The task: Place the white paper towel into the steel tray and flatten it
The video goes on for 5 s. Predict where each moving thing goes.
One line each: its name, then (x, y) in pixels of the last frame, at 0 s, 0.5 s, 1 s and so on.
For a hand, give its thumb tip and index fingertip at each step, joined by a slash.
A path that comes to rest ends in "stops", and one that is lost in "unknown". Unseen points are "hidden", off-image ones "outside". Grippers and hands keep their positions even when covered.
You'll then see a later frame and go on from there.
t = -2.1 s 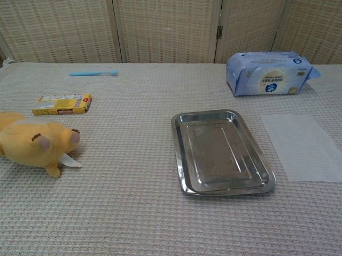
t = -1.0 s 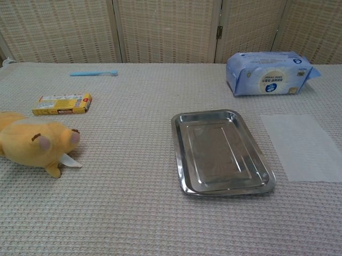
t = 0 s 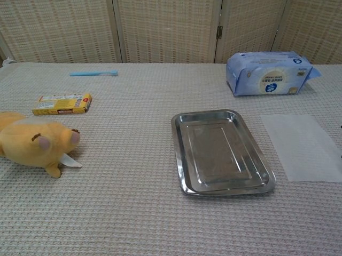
white paper towel: (305, 148) (305, 148) (304, 147) (300, 142) (298, 141) (297, 141) (298, 133) (302, 116) (290, 90) (266, 67) (224, 65)
five-fingered robot hand: (341, 175)/(341, 157) (341, 174)/(336, 156) (341, 169)/(332, 153) (340, 166)/(330, 155) (335, 164)/(329, 156) (335, 165)/(333, 159) (337, 151)/(335, 146) (340, 117)/(339, 112) (323, 63)/(323, 59) (282, 28)/(282, 22) (235, 28)/(235, 23)

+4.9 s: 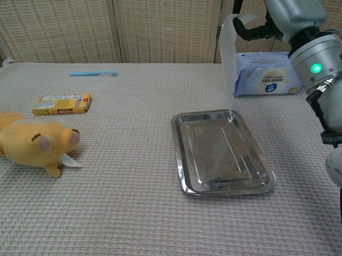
white paper towel: (229, 59) (207, 92) (215, 130) (221, 140) (220, 149) (216, 153) (210, 153) (208, 153) (206, 155) (206, 153) (204, 156)
five-fingered robot hand: (236, 20)/(236, 14) (232, 63)/(231, 58) (256, 122)/(252, 115) (267, 145)/(264, 140) (263, 161)/(260, 156) (255, 168)/(253, 162) (249, 170)/(244, 161) (250, 171)/(234, 145) (248, 173)/(224, 133) (243, 173)/(215, 134) (245, 182)/(211, 142)

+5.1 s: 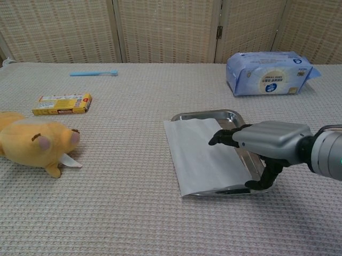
five-fingered robot hand: (246, 185)/(210, 143) (243, 180)/(209, 138) (226, 170)/(197, 129) (216, 156)/(186, 118) (212, 154)/(183, 120) (200, 164)/(176, 134) (198, 166)/(176, 138) (196, 163)/(175, 135) (205, 159)/(184, 132) (194, 157)/(174, 130) (194, 158)/(174, 131)

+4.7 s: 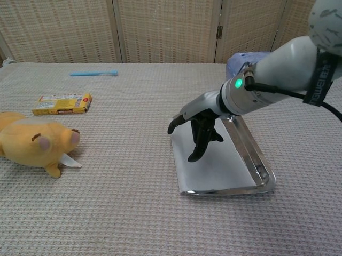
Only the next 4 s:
white paper towel: (206, 155) (209, 154) (211, 154) (211, 154) (211, 154) (211, 154) (214, 153) (218, 153) (219, 153)
five-fingered robot hand: (189, 160)/(169, 133) (197, 157)/(177, 130) (207, 156)/(186, 129) (222, 158)/(200, 132) (238, 158)/(214, 131) (227, 157)/(204, 130) (217, 163)/(195, 135) (216, 157)/(194, 128) (214, 146)/(193, 115)

